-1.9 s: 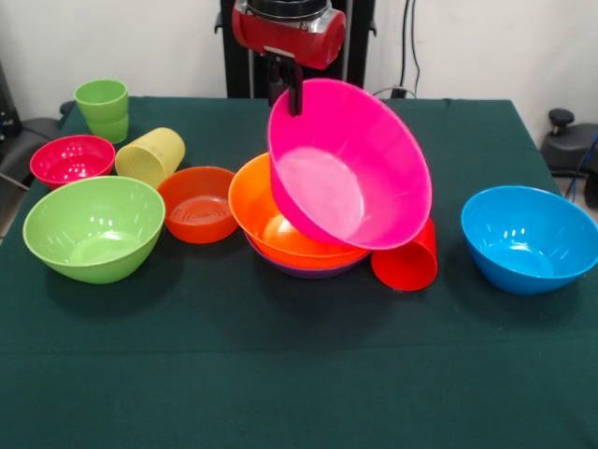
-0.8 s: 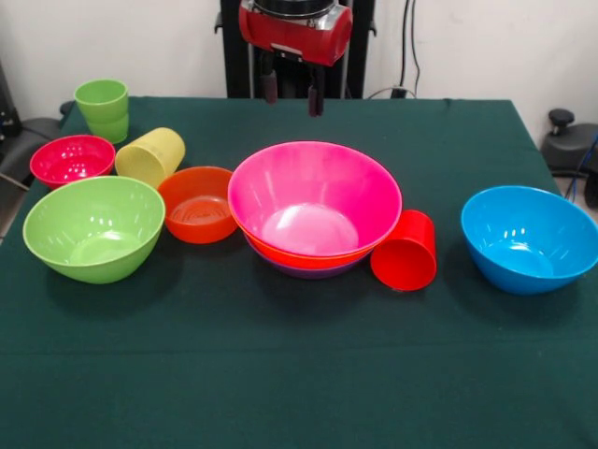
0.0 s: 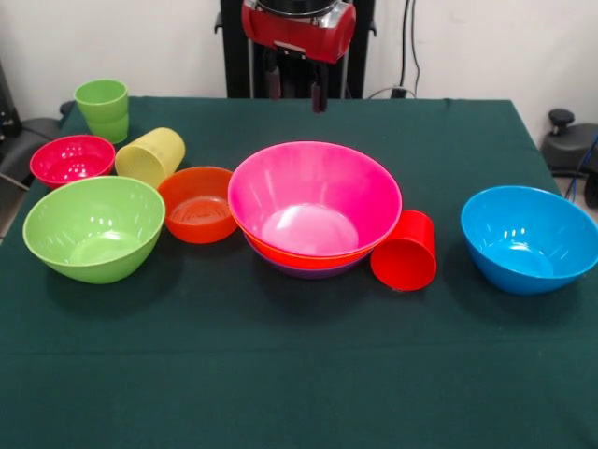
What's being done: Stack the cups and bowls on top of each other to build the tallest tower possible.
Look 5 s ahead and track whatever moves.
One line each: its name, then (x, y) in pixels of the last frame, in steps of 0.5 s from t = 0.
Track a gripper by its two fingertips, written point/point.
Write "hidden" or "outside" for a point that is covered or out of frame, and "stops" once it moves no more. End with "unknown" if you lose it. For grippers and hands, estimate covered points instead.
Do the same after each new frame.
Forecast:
gripper: (315, 111)/(282, 101) (327, 111)/(294, 101) (346, 111)/(312, 102) (348, 111)/(314, 102) (378, 112)/(342, 104) (396, 113)/(360, 105) (348, 115)/(312, 106) (279, 121)/(248, 110) (275, 139)/(246, 128) (287, 157)/(257, 147) (276, 158)/(245, 149)

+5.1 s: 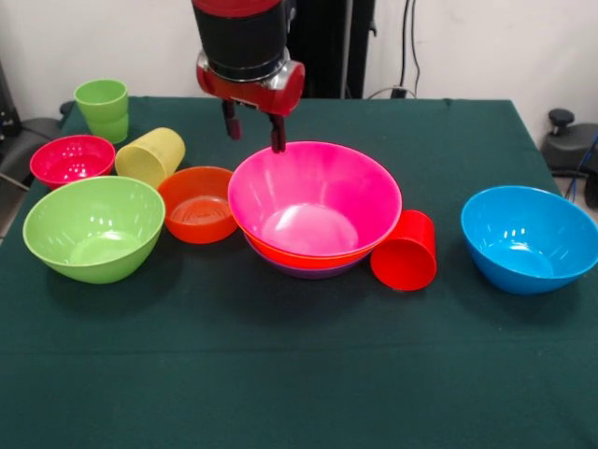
gripper: (275, 151)/(243, 141) (268, 127)/(234, 116) (254, 137)/(218, 126) (239, 152)/(205, 141) (225, 170)/(193, 159) (215, 182)/(182, 172) (216, 168)/(180, 156) (222, 183)/(185, 171) (210, 191)/(174, 179) (188, 212)/(153, 199) (179, 226)/(144, 213)

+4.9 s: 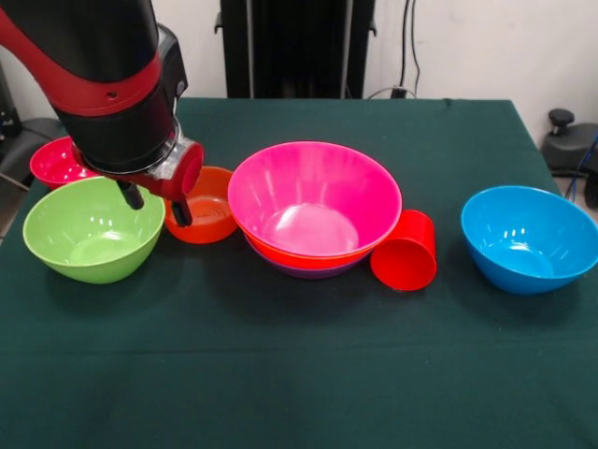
gripper: (180, 225)/(145, 212) (171, 227)/(136, 214) (146, 225)/(113, 211) (130, 240)/(97, 226) (149, 251)/(116, 238) (164, 249)/(132, 237) (163, 242)/(129, 229) (148, 256)/(116, 244) (145, 263)/(115, 250) (157, 261)/(126, 249) (163, 269)/(132, 258)

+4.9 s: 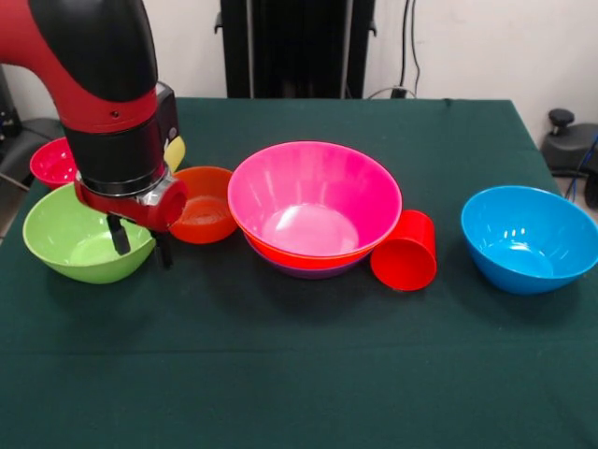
green bowl: (94, 229) (93, 230) (93, 230) (78, 217) (67, 211) (67, 211) (65, 213) (61, 214) (58, 214) (60, 216) (72, 218)
gripper: (162, 268)/(132, 257) (160, 270)/(130, 259) (143, 265)/(115, 254) (119, 267)/(92, 256) (112, 270)/(87, 260) (113, 270)/(88, 260) (112, 268)/(92, 260) (109, 265)/(94, 259) (107, 259)/(94, 255) (100, 244)/(98, 243) (119, 239)/(119, 239)

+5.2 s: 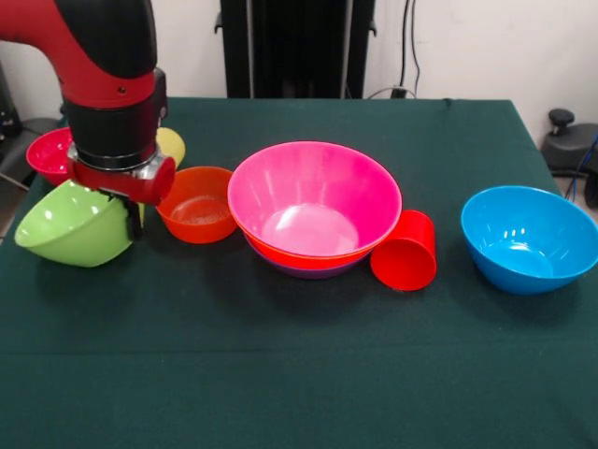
green bowl: (81, 219) (94, 201) (97, 152) (78, 137) (80, 134) (119, 133) (151, 127) (159, 123) (156, 121) (173, 119) (201, 113)
gripper: (128, 239)/(128, 239) (146, 225)/(146, 225) (151, 180)/(151, 180) (138, 163)/(138, 163) (143, 161)/(143, 161) (187, 165)/(187, 165) (224, 158)/(224, 158) (231, 154)/(231, 154) (223, 153)/(223, 153) (241, 155)/(241, 155) (268, 150)/(268, 150)

